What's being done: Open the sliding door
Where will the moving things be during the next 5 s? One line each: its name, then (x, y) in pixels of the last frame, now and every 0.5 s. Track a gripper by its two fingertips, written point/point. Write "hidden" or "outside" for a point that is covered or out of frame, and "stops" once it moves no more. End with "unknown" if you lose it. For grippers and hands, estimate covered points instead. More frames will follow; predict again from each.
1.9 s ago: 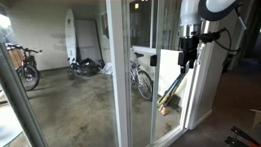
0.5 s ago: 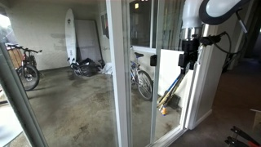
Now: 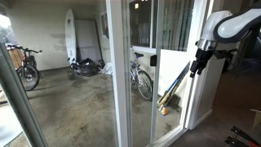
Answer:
gripper: (198, 75)/(192, 77) (202, 73)/(197, 76) (210, 69)/(205, 71) (214, 67)/(211, 66) (214, 66)/(211, 66) (218, 62)/(215, 61) (215, 59)/(211, 59) (218, 54)/(214, 52) (218, 53)/(214, 51) (217, 53)/(213, 50) (214, 52)/(211, 50)

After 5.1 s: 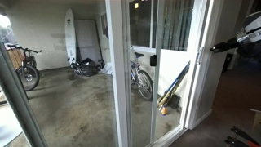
white-framed sliding glass door: (157, 68) (157, 68) (157, 68) (157, 68) (157, 68) (157, 68) (157, 68) (156, 68) (156, 68) (152, 68) (146, 69)
gripper: (213, 53)/(210, 50) (211, 55)/(206, 53) (210, 56)/(205, 55) (208, 57)/(204, 56) (203, 59)/(199, 58) (199, 60)/(197, 59) (195, 58)/(193, 58) (194, 58)/(192, 58) (193, 58)/(190, 58) (192, 58)/(188, 59) (188, 61)/(185, 62)

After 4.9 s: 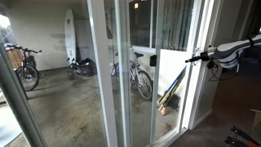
white-framed sliding glass door: (146, 69) (140, 69) (139, 69) (138, 69) (138, 69) (137, 69) (133, 69) (127, 70) (122, 70) stops
gripper: (188, 60)/(185, 62) (186, 62)/(183, 63) (186, 62)/(183, 63) (185, 63)/(182, 64) (184, 63)/(180, 64) (184, 62)/(181, 65) (182, 62)/(180, 66) (179, 63)/(177, 67) stops

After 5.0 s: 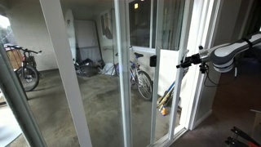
white-framed sliding glass door: (121, 70) (115, 70) (112, 70) (112, 70) (112, 70) (112, 70) (112, 70) (111, 70) (111, 70) (110, 70) (106, 70)

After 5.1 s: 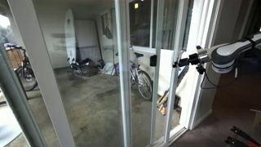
white-framed sliding glass door: (105, 70) (104, 70) (104, 70) (104, 70) (104, 70) (104, 70) (104, 70) (103, 70) (100, 70) (95, 71) (92, 71)
gripper: (173, 64)/(173, 66) (172, 63)/(171, 65) (171, 60)/(171, 62) (171, 60)/(171, 61) (173, 68)/(172, 67) (175, 68)/(173, 66) (175, 67)/(173, 63) (174, 67)/(172, 63) (173, 67)/(171, 64) (171, 68)/(169, 64) (169, 68)/(168, 65)

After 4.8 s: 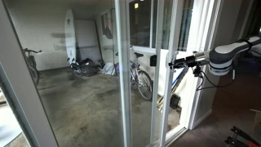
gripper: (170, 68)/(168, 65) (169, 68)/(168, 65) (171, 66)/(169, 63) (180, 54)/(178, 49) (197, 46)/(193, 40) (196, 52)/(190, 47) (180, 61)/(172, 58) (174, 64)/(165, 62) (174, 64)/(165, 62) (172, 65)/(163, 63) (172, 64)/(163, 62)

